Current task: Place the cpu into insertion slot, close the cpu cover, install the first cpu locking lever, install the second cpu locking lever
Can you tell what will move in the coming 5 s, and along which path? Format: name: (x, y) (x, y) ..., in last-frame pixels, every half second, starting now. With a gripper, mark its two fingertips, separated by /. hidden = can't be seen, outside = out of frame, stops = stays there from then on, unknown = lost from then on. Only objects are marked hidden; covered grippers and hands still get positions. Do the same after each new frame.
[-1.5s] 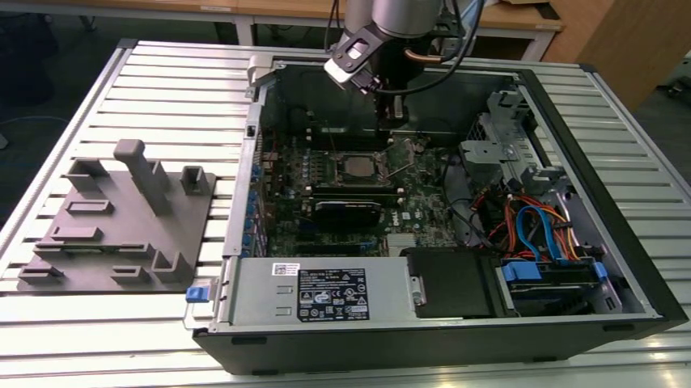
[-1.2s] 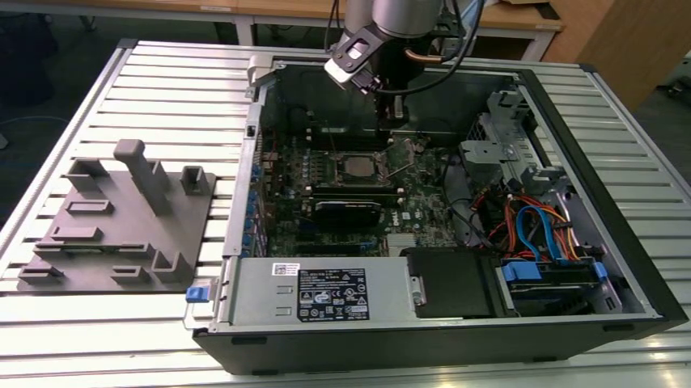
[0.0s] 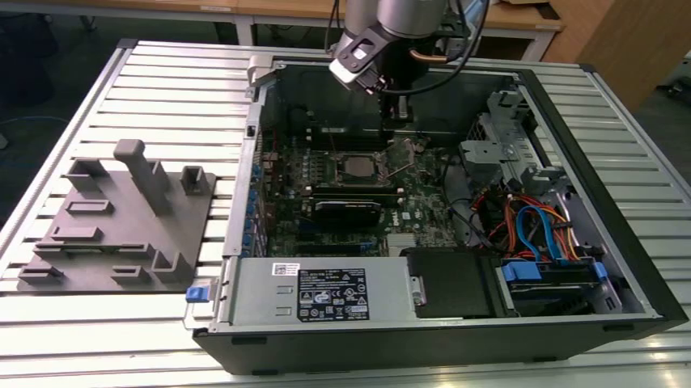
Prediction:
gripper: (384, 145)/(384, 145) (385, 145)/(385, 145) (385, 145)/(385, 145) (385, 145)/(385, 145) (386, 145)/(386, 145) (391, 145)/(391, 145) (394, 145)/(394, 145) (397, 146)/(397, 146) (400, 147)/(400, 147) stops

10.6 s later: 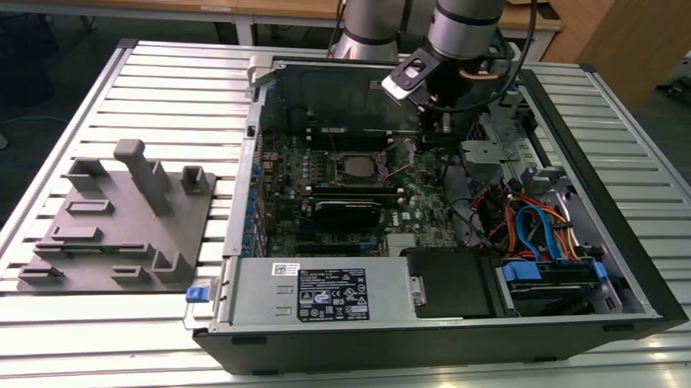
gripper: (421, 155)/(421, 155) (420, 156)/(420, 156) (420, 157)/(420, 157) (417, 157)/(417, 157) (414, 157)/(414, 157) (410, 157)/(410, 157) (409, 157)/(409, 157) stops

